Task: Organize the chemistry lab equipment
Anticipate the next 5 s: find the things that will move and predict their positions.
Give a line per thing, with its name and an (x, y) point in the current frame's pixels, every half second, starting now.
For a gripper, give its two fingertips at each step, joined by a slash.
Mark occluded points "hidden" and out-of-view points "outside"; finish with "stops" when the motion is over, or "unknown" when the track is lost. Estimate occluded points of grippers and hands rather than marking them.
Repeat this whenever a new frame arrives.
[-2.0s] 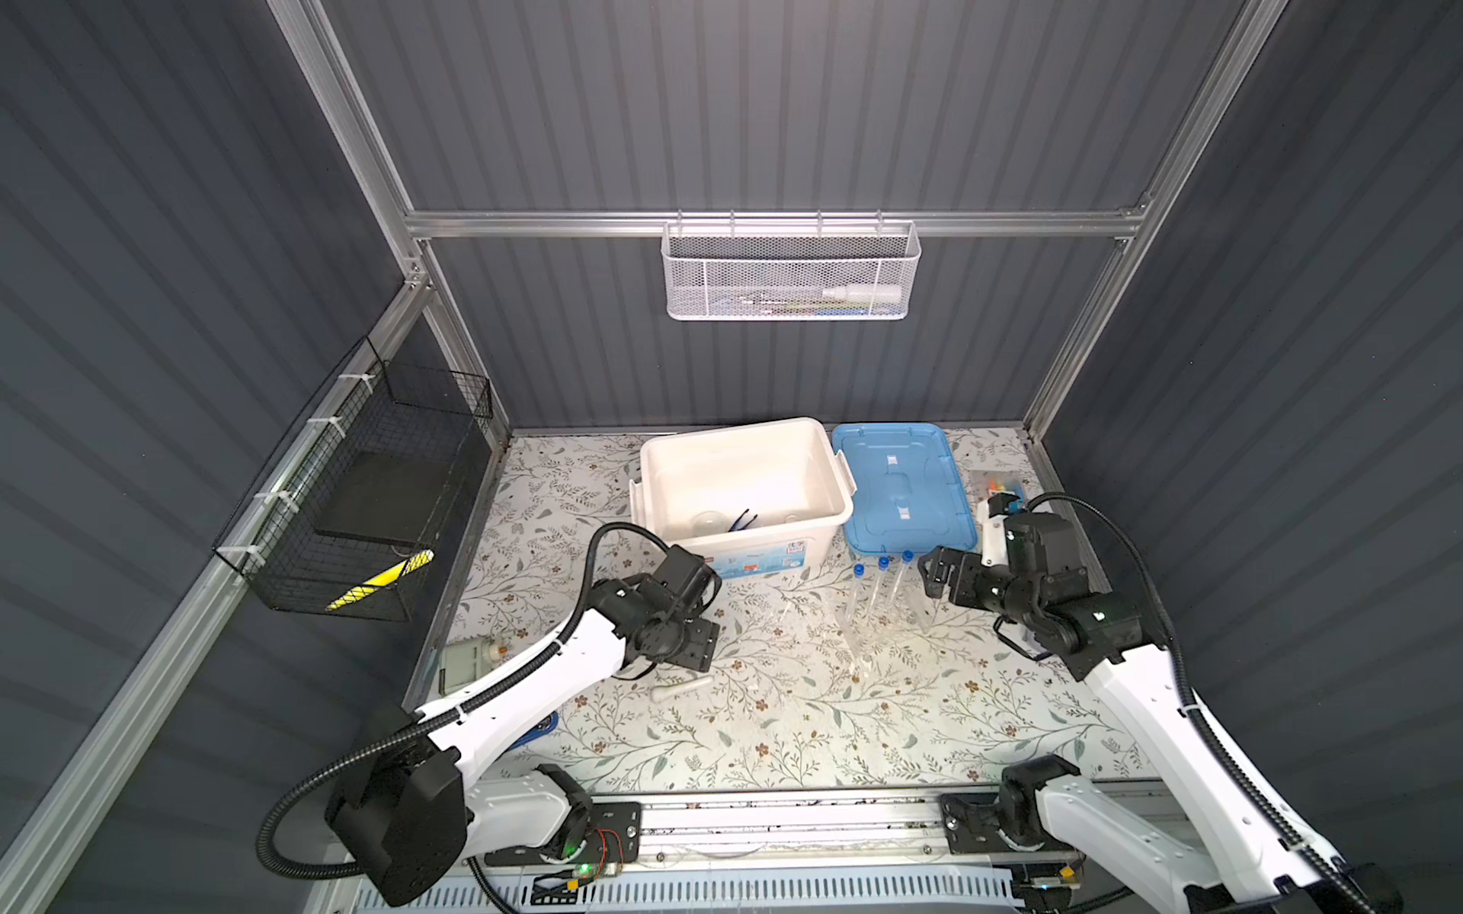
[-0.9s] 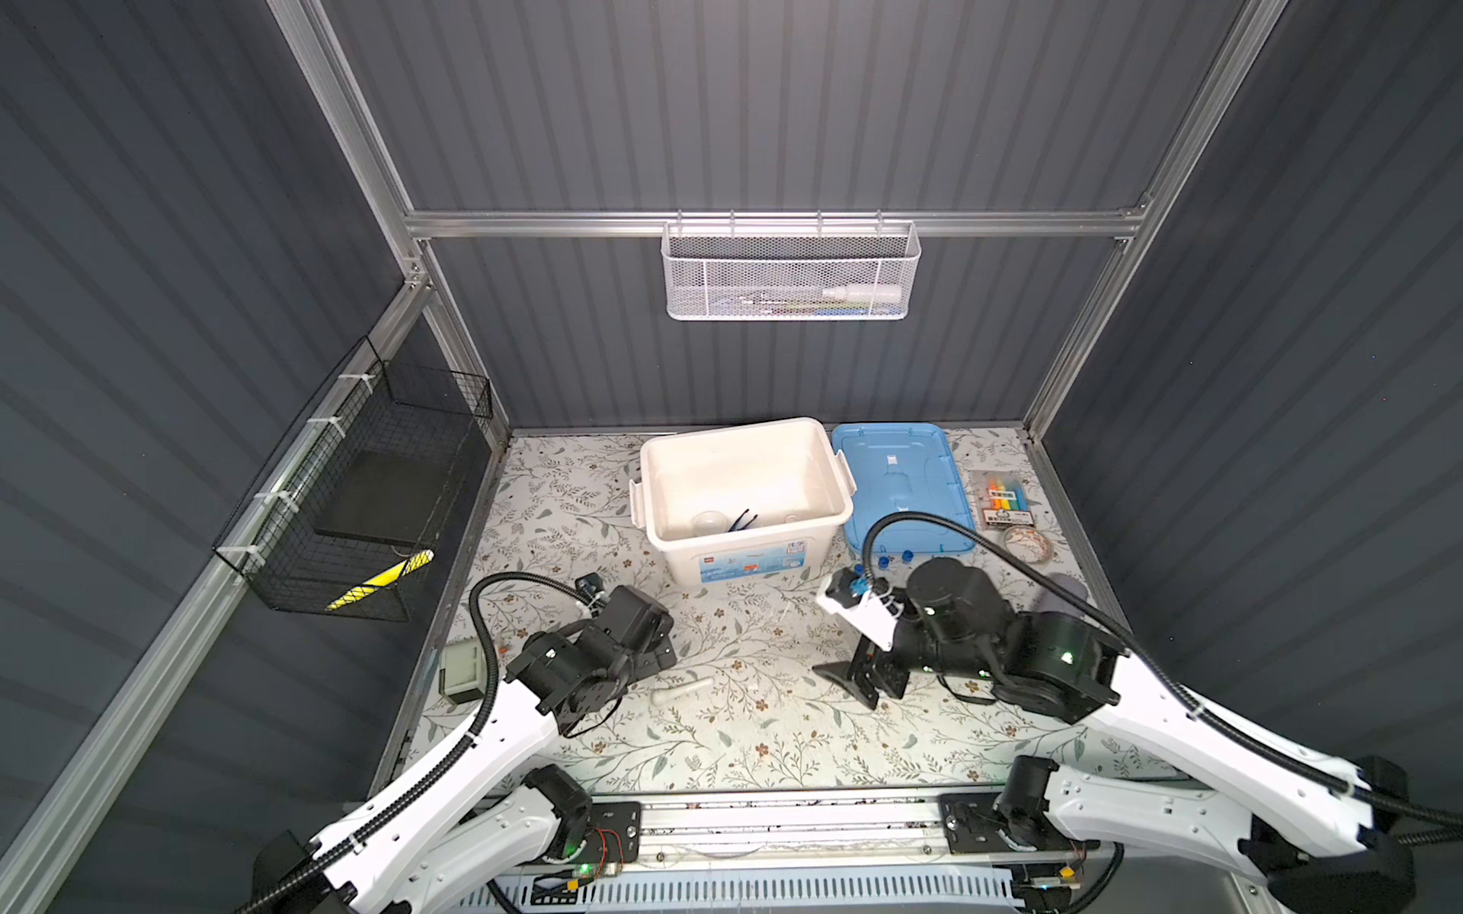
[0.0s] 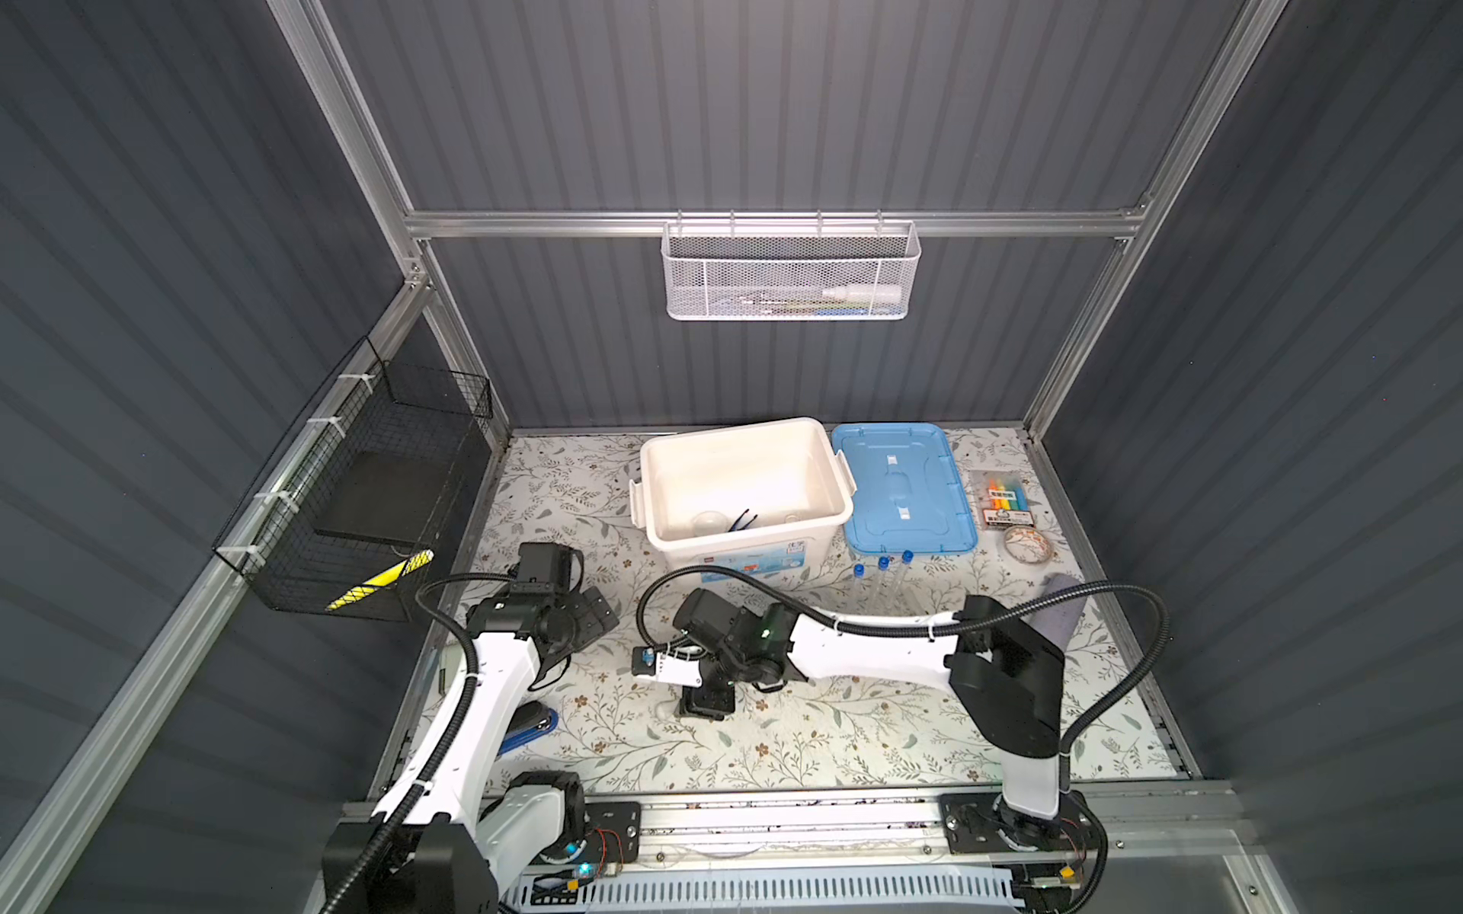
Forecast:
small white pestle: (681, 683) (681, 683) (681, 683) (679, 679) (684, 619) (725, 492) (758, 473) hidden hidden hidden hidden
robot's left gripper: (548, 657)/(602, 619) (556, 653)/(608, 614) (560, 644)/(612, 606) (561, 638)/(613, 600) (564, 610)/(615, 573) (571, 567)/(626, 536) (606, 545)/(661, 520) (630, 534)/(685, 513) (631, 534)/(685, 512) (627, 526)/(681, 505) (626, 506)/(682, 488)
robot's right gripper: (677, 715)/(678, 674) (674, 705)/(675, 670) (677, 698)/(677, 678) (689, 687)/(690, 677) (691, 628)/(693, 619) (727, 486)/(732, 480) (762, 490)/(769, 487) (757, 495)/(764, 492) (760, 498)/(768, 495) (755, 507)/(773, 501) (744, 479)/(786, 467)

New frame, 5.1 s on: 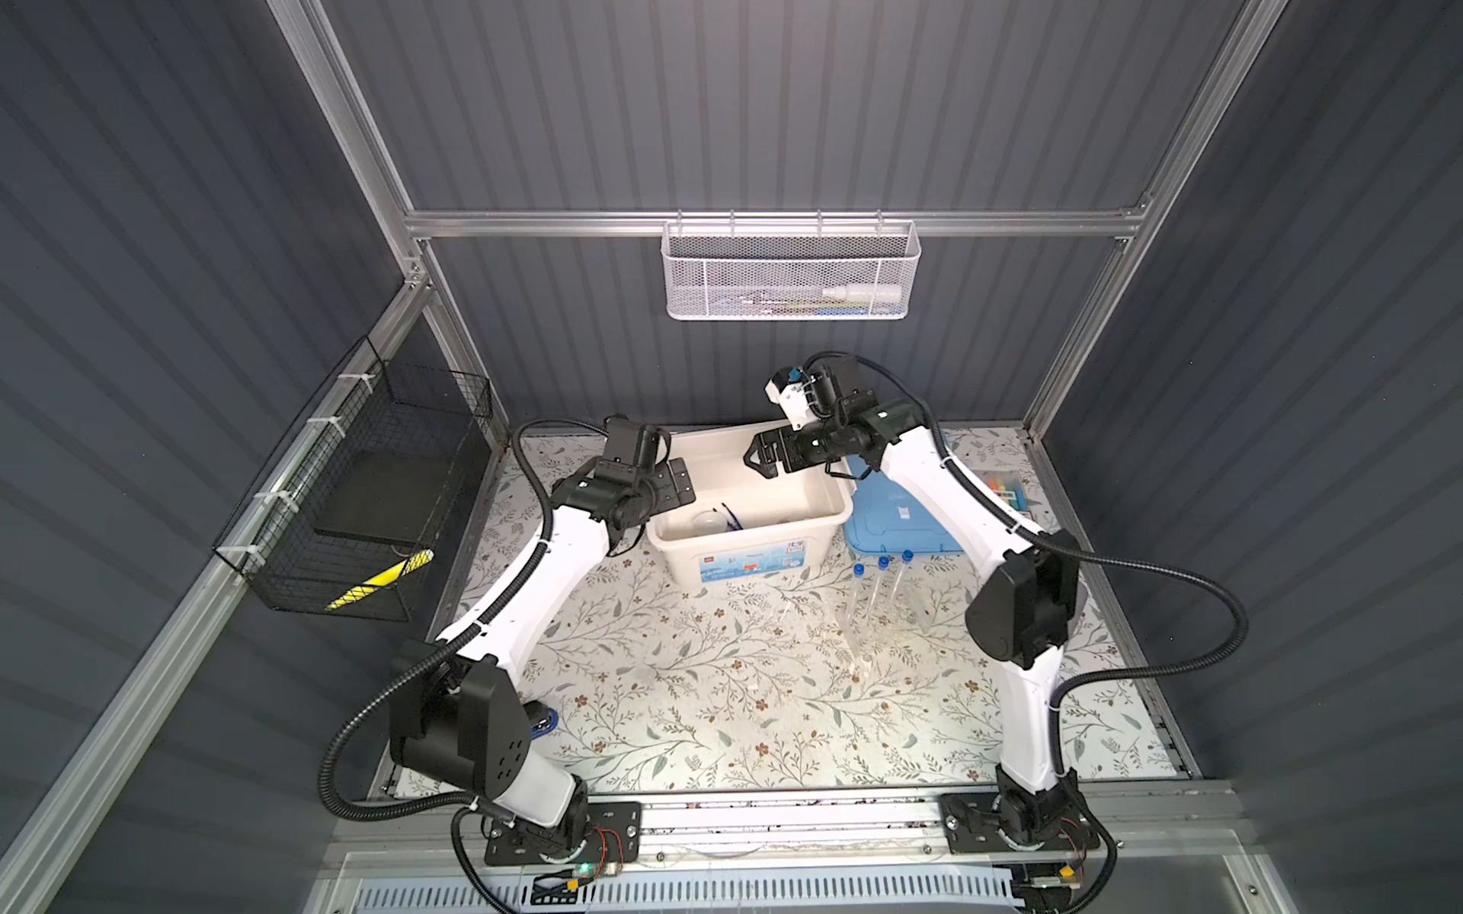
robot's left gripper: (627, 499)/(683, 481) (650, 476)/(708, 463) stops
robot's right gripper: (745, 461)/(788, 449) (851, 410)/(896, 413) (966, 470)/(1003, 481) (962, 500)/(991, 508) (960, 525)/(980, 530) (966, 544)/(975, 546) (975, 549)/(982, 551) (966, 512)/(991, 517) (948, 506)/(967, 509) stops

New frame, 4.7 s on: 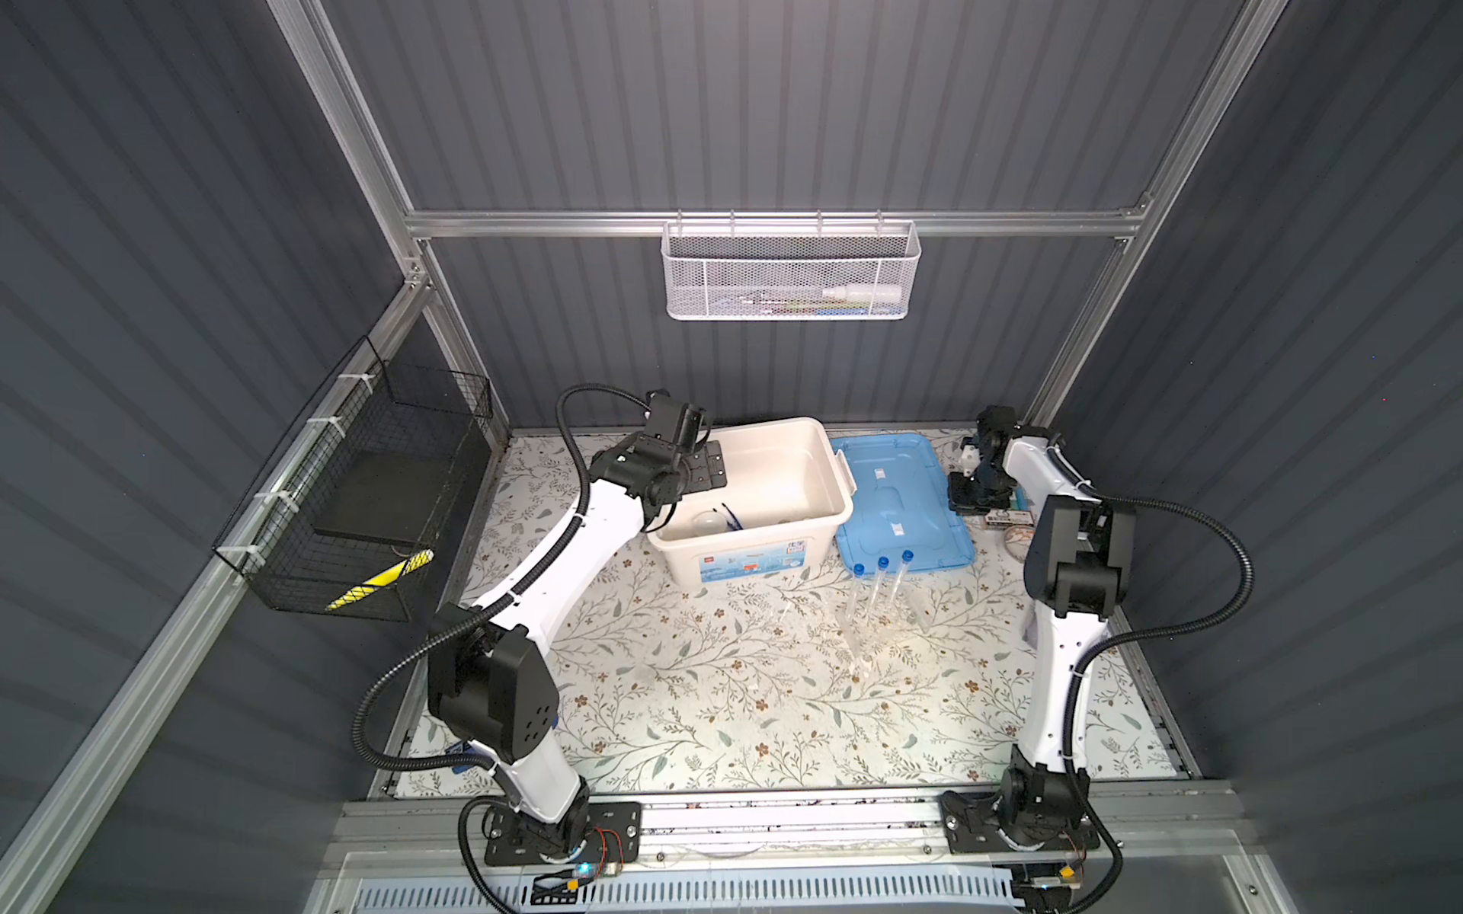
blue plastic lid: (901, 503) (896, 494) (926, 484) (937, 488) (932, 495) (911, 510) (906, 511) (901, 512) (909, 503) (918, 494) (932, 473)
robot's left gripper: (655, 474)/(713, 463) (655, 473)/(713, 462) (674, 460)/(731, 450) (728, 452)/(782, 444) (745, 452)/(798, 444) (733, 475)/(786, 467) (730, 473)/(783, 465) (727, 473)/(781, 464) (723, 469)/(777, 460) (722, 467)/(777, 459) (743, 449)/(796, 441)
robot's right gripper: (956, 512)/(957, 513) (961, 511)/(963, 511) (994, 492)/(996, 492) (1010, 479)/(1011, 479) (1002, 502)/(1004, 503) (974, 527)/(975, 527) (963, 536)/(967, 537) (957, 543)/(971, 547) (961, 545)/(963, 546) (969, 533)/(971, 534) (996, 505)/(998, 505)

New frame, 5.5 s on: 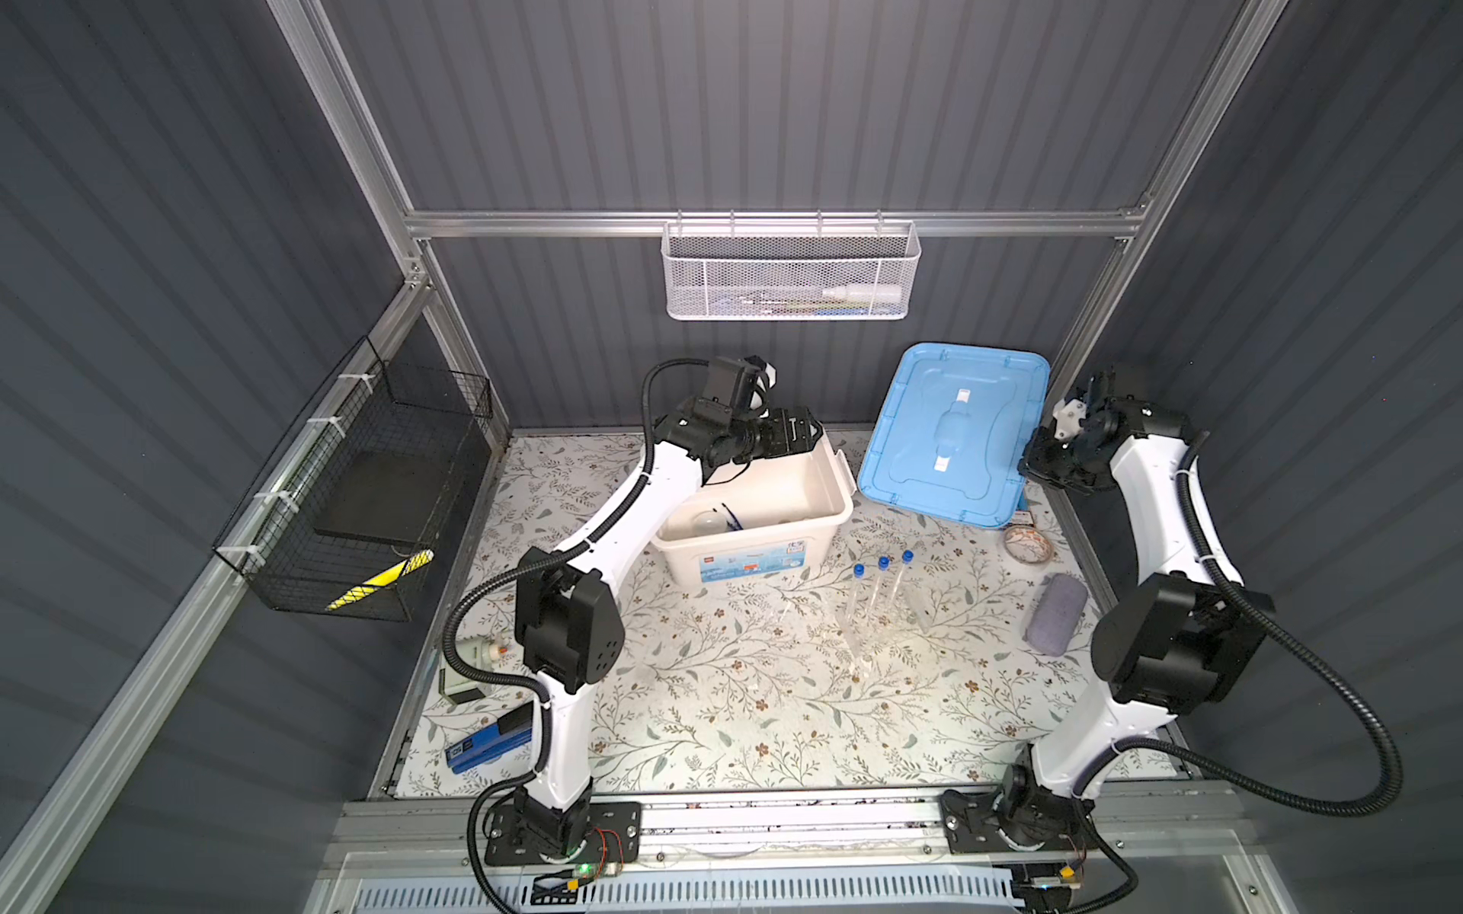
blue plastic lid: (953, 432) (949, 423) (937, 427) (913, 437) (896, 441) (889, 439) (882, 437) (887, 431) (897, 486) (926, 519) (926, 519)
robot's left gripper: (773, 441)/(822, 431) (802, 442)/(845, 428) (822, 445)/(862, 429) (839, 474)/(865, 461) (827, 480)/(848, 469) (816, 487)/(837, 474) (815, 485)/(836, 473) (819, 480)/(839, 467) (830, 467)/(835, 463) (833, 459)/(838, 455) (825, 459)/(846, 446)
robot's right gripper: (1021, 472)/(1023, 472) (1017, 466)/(1018, 467) (1001, 475)/(1003, 476) (977, 486)/(978, 487) (967, 483)/(970, 485) (947, 474)/(963, 488) (951, 470)/(968, 488) (960, 461)/(976, 481) (970, 476)/(992, 498) (966, 497)/(991, 519) (976, 513)/(1006, 533)

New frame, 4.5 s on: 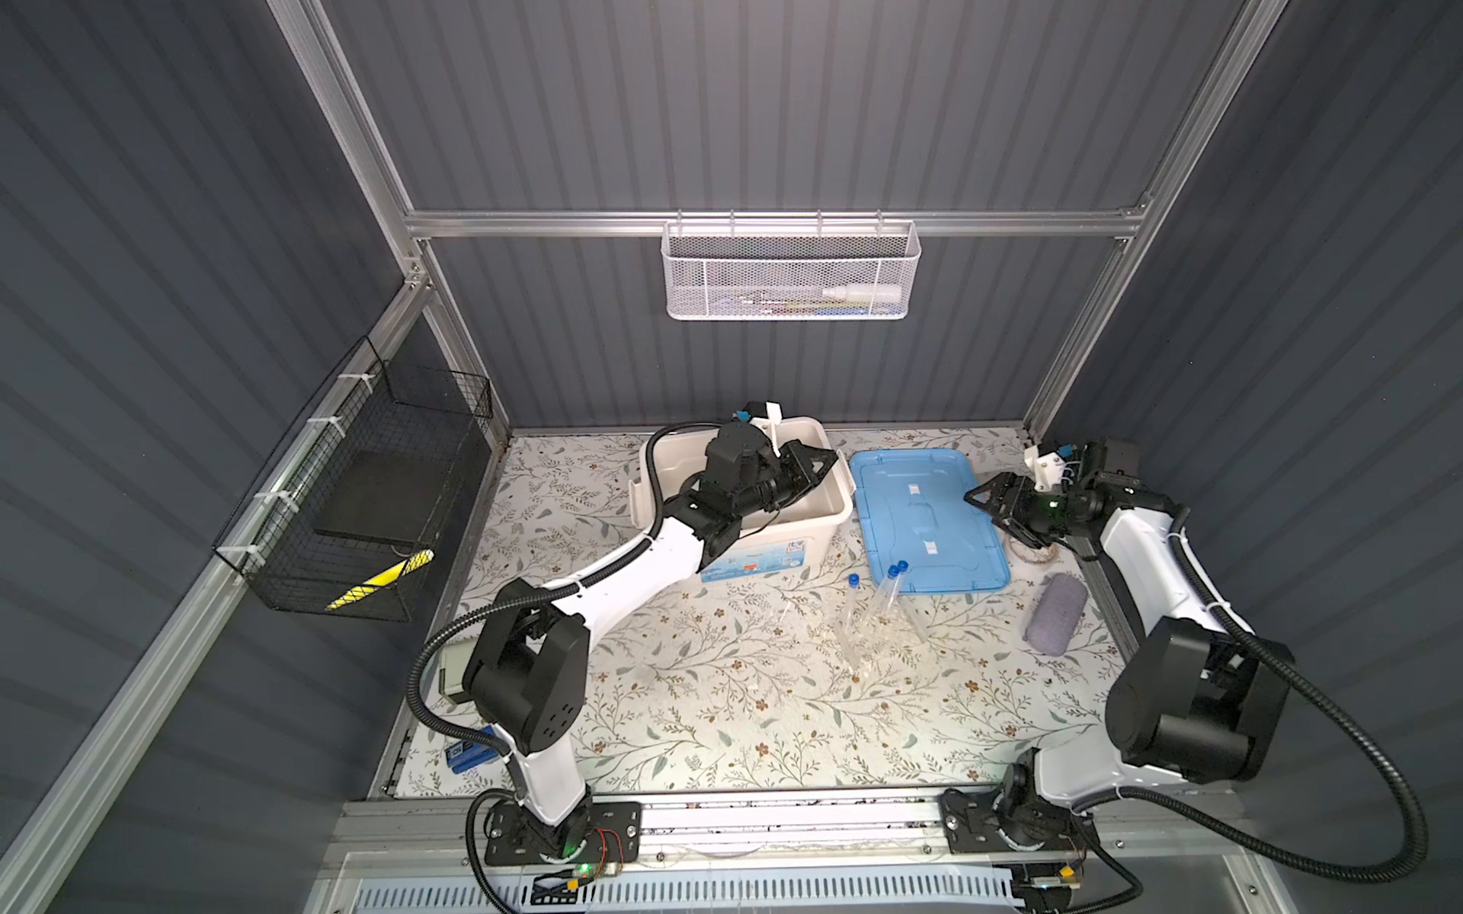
white plastic bin: (743, 500) (743, 500) (743, 500) (743, 500) (735, 500) (725, 499) (715, 498) (703, 497) stops
robot's left gripper: (833, 459)/(838, 455) (825, 459)/(846, 446) (798, 485)/(836, 471) (754, 503)/(806, 494) (717, 503)/(777, 496) (708, 513)/(768, 506) (702, 508)/(763, 501) (700, 513)/(760, 506) (734, 476)/(794, 471) (751, 471)/(810, 470) (750, 468)/(810, 469)
robot's right gripper: (966, 497)/(991, 519) (976, 513)/(1006, 533) (991, 529)/(1018, 541) (966, 532)/(994, 542) (893, 495)/(916, 504) (846, 505)/(866, 513) (801, 496)/(821, 502) (768, 495)/(792, 502) (881, 457)/(911, 469) (986, 527)/(1018, 541) (982, 544)/(1014, 558)

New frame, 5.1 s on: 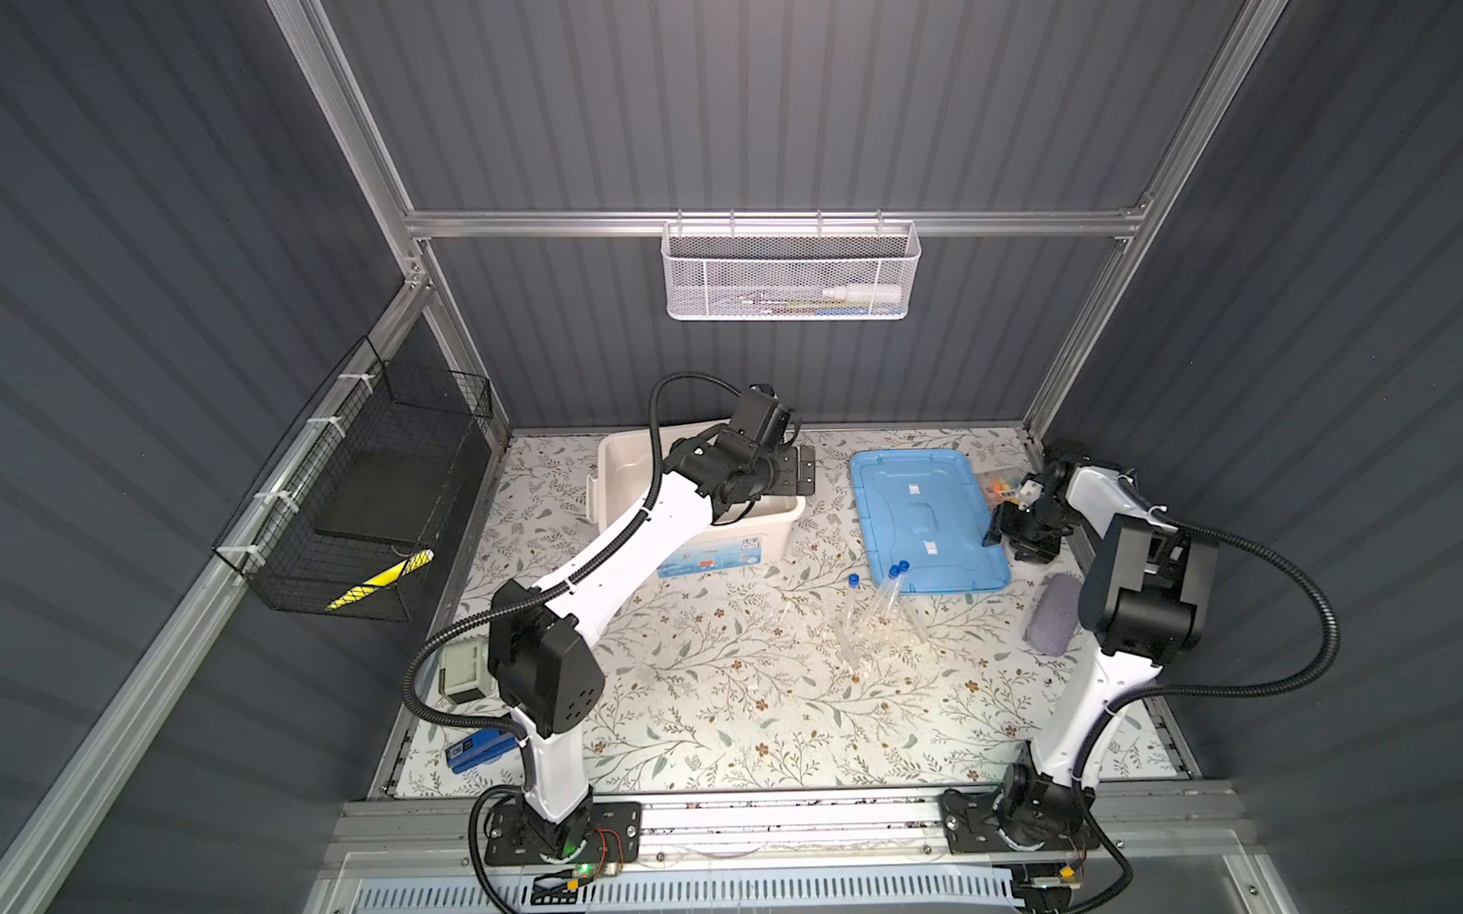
blue plastic lid: (926, 519) (926, 519) (926, 519) (926, 519) (903, 512) (898, 510) (896, 510) (900, 499) (908, 472) (910, 452) (907, 446)
robot's left gripper: (750, 468)/(809, 469) (747, 470)/(807, 472) (744, 477)/(803, 479) (743, 476)/(802, 478) (743, 475)/(802, 477) (749, 463)/(808, 466) (752, 463)/(810, 468) (742, 459)/(801, 463) (744, 456)/(801, 457) (768, 438)/(822, 434) (801, 443)/(845, 433)
robot's right gripper: (981, 544)/(1012, 557) (955, 554)/(986, 567) (950, 555)/(984, 568) (952, 552)/(994, 567) (921, 544)/(955, 561) (940, 521)/(972, 536) (949, 537)/(975, 546) (959, 541)/(961, 542) (970, 507)/(971, 508) (977, 488)/(978, 489) (976, 487)/(977, 488)

